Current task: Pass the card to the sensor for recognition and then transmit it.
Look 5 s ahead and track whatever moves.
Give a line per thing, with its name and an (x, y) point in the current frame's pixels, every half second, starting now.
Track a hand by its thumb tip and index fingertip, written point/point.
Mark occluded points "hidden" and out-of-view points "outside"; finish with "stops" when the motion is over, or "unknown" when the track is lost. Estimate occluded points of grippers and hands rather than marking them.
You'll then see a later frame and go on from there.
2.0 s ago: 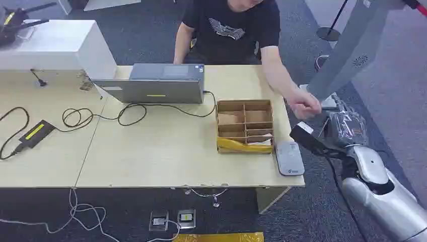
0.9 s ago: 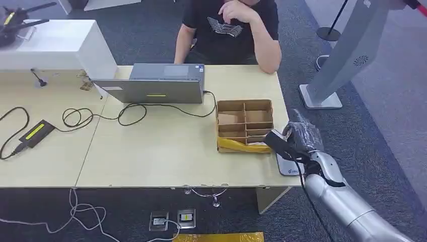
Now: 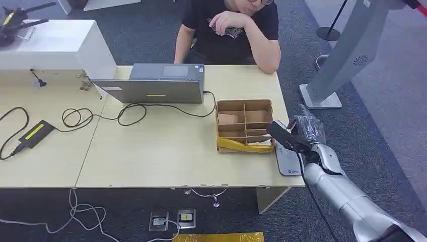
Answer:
brown patterned card: (292, 125) (292, 128) (294, 131) (299, 135) (304, 137) (310, 125) (320, 94) (314, 84) (296, 85) (283, 87) (244, 70)
robot hand: (292, 130)/(294, 119) (292, 133)/(294, 122) (294, 137)/(296, 125) (299, 140)/(301, 130) (304, 142)/(306, 131) (310, 130)/(313, 118) (320, 100)/(324, 86) (316, 88)/(317, 75) (299, 90)/(299, 77) (294, 99)/(295, 83) (287, 114)/(293, 88)
human hand on the right: (216, 19)/(209, 25) (216, 19)/(210, 25) (216, 18)/(210, 24) (216, 18)/(211, 24) (218, 16)/(212, 22) (223, 17)/(218, 23) (233, 22)/(229, 27) (269, 83)/(283, 97) (277, 99)/(285, 116) (275, 90)/(271, 111) (243, 66)/(243, 79)

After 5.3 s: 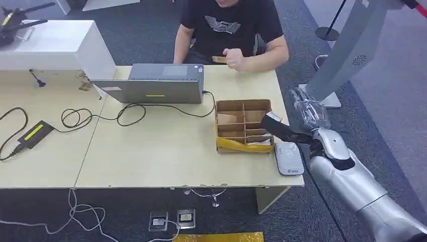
brown patterned card: (221, 60) (222, 72) (224, 80) stops
robot hand: (284, 123)/(292, 92) (273, 129)/(278, 97) (266, 134)/(269, 103) (263, 136)/(266, 106) (262, 137)/(263, 109) (262, 138)/(263, 117) (261, 139)/(264, 129) (261, 140)/(266, 124) (266, 136)/(273, 104) (269, 132)/(276, 95) (268, 128)/(278, 96)
human hand on the right: (224, 52)/(226, 60) (226, 66)/(227, 73) (225, 75)/(224, 82) (226, 72)/(226, 83) (228, 70)/(234, 83) (225, 74)/(232, 87) stops

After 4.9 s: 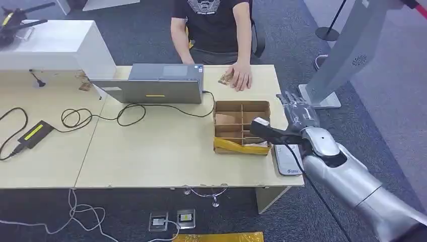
robot hand: (270, 132)/(277, 95) (264, 117)/(283, 95) (268, 119)/(282, 87) (246, 142)/(259, 104) (244, 149)/(250, 109) (241, 151)/(242, 112) (236, 151)/(238, 113) (238, 150)/(242, 113) (242, 148)/(246, 112) (246, 144)/(250, 108) (246, 141)/(254, 106)
human hand on the left: outside outside outside outside outside outside outside (207, 52)/(209, 60) (222, 25)/(232, 32) stops

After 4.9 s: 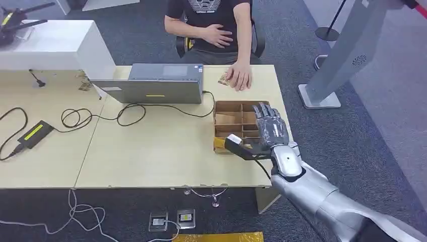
robot hand: (246, 141)/(254, 106) (246, 141)/(255, 107) (247, 140)/(256, 107) (247, 140)/(257, 108) (250, 141)/(257, 111) (255, 140)/(259, 117) (257, 139)/(259, 125) (256, 139)/(259, 125) (257, 140)/(260, 122) (254, 135)/(260, 107) (251, 130)/(259, 92)

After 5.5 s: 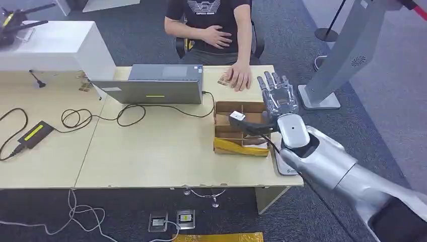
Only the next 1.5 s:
robot hand: (248, 125)/(258, 77) (248, 114)/(255, 78) (254, 103)/(260, 76) (266, 96)/(274, 70)

